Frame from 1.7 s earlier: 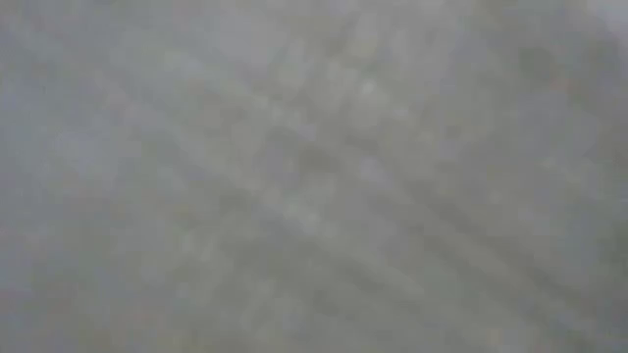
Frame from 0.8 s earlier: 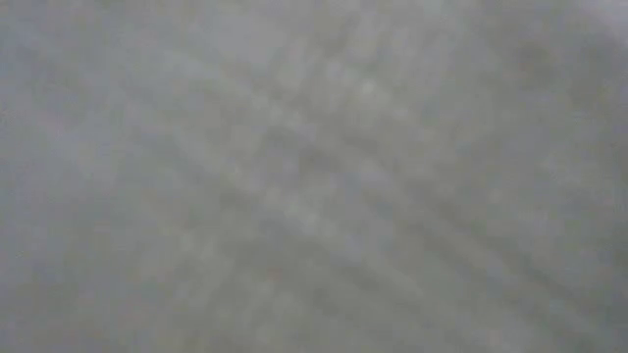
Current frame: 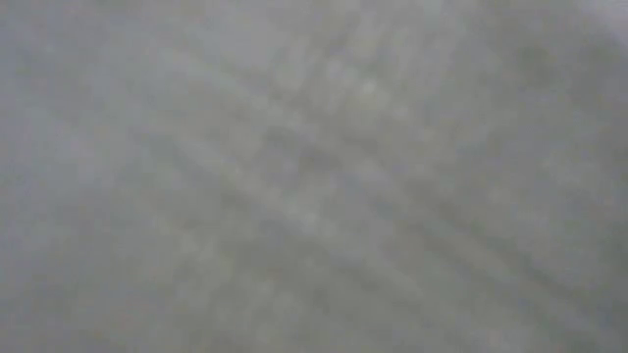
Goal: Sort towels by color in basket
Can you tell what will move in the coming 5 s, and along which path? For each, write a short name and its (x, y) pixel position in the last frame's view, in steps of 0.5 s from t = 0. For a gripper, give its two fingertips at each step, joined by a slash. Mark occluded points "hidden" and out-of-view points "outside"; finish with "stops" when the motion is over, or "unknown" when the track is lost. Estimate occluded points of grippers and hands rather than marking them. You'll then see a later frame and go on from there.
robot's left gripper: (170, 117)/(170, 117) (170, 117)/(170, 117) (181, 77)/(181, 77) (180, 50)/(180, 50) (199, 24)/(199, 23) (139, 64)/(133, 41) (81, 131)/(71, 113) (63, 174)/(58, 167) (97, 36)/(97, 35) outside outside
robot's right gripper: (506, 115)/(502, 120) (506, 115)/(502, 120) (497, 64)/(494, 74) (502, 23)/(499, 32) (476, 8)/(474, 18) (409, 22)/(413, 39) (386, 32)/(392, 56) (389, 28)/(393, 53) (394, 34)/(399, 56) (395, 31)/(400, 52) (395, 28)/(400, 50)

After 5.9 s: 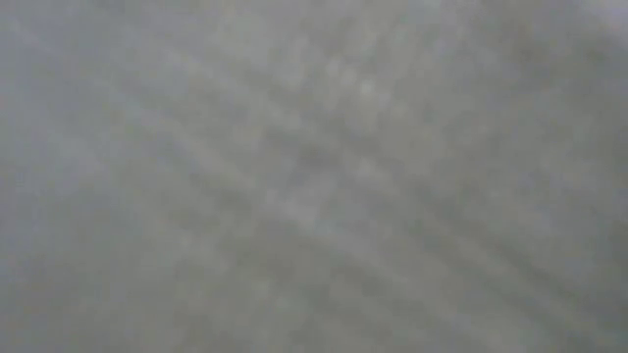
robot's left gripper: outside (22, 110)/outside (8, 53)/(8, 53) outside outside outside outside outside outside outside outside
robot's right gripper: (394, 28)/(399, 50) (393, 22)/(398, 45) (391, 19)/(396, 43) (390, 18)/(395, 42) (389, 17)/(394, 42) (386, 15)/(392, 39) outside/(418, 23) (421, 7)/(427, 30) (402, 10)/(408, 34) (349, 26)/(355, 50) (240, 51)/(257, 74)

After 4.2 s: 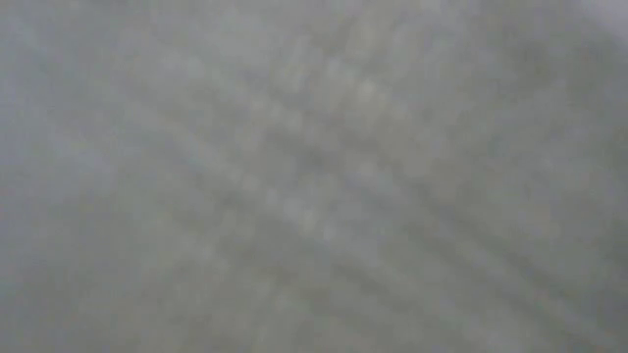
robot's left gripper: outside outside outside outside outside (267, 92)/(267, 92) (214, 179)/(217, 164) (230, 99)/(223, 72) (316, 81)/(308, 62) (320, 122)/(312, 113) (298, 76)/(298, 76)
robot's right gripper: (385, 21)/(391, 45) (310, 39)/(320, 63) (220, 48)/(237, 71) outside/(322, 17) outside outside/(365, 1) outside/(371, 6) outside/(371, 9) outside outside outside

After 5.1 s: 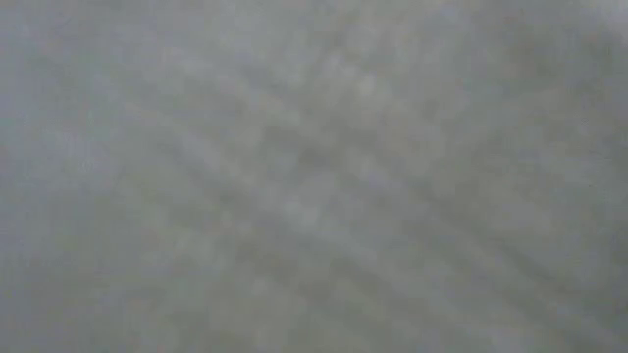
robot's left gripper: (267, 60)/(267, 60) (221, 135)/(221, 135) (230, 127)/(225, 114) (150, 39)/(138, 10) (66, 114)/(59, 96) (66, 177)/(60, 170) (73, 128)/(73, 128) outside outside outside (225, 99)/(225, 99)

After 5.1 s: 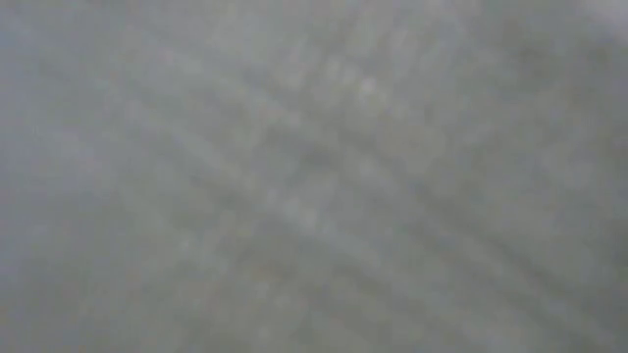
robot's left gripper: (213, 116)/(213, 116) (208, 132)/(212, 124) (241, 52)/(237, 41) (281, 119)/(277, 110) (273, 162)/(273, 161) (234, 131)/(234, 131) (221, 192)/(221, 189) (220, 111)/(220, 92) (204, 32)/(204, 3) (193, 21)/outside (194, 15)/outside

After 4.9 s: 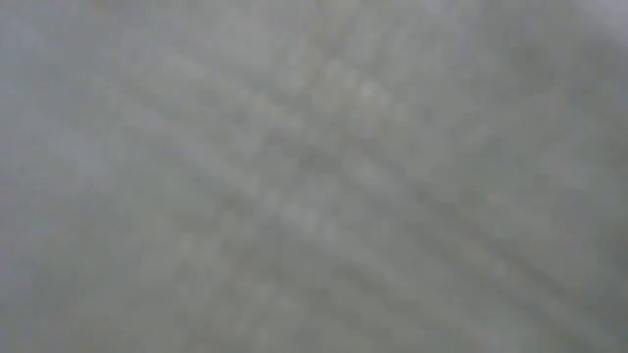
light grey towel: (314, 176) (314, 176) (314, 176) (325, 172) stops
robot's left gripper: (191, 20)/outside outside outside outside outside outside outside outside outside outside outside
robot's right gripper: outside outside (532, 59)/(531, 60) outside outside outside outside outside outside (409, 62)/(409, 64) (391, 136)/(391, 138)

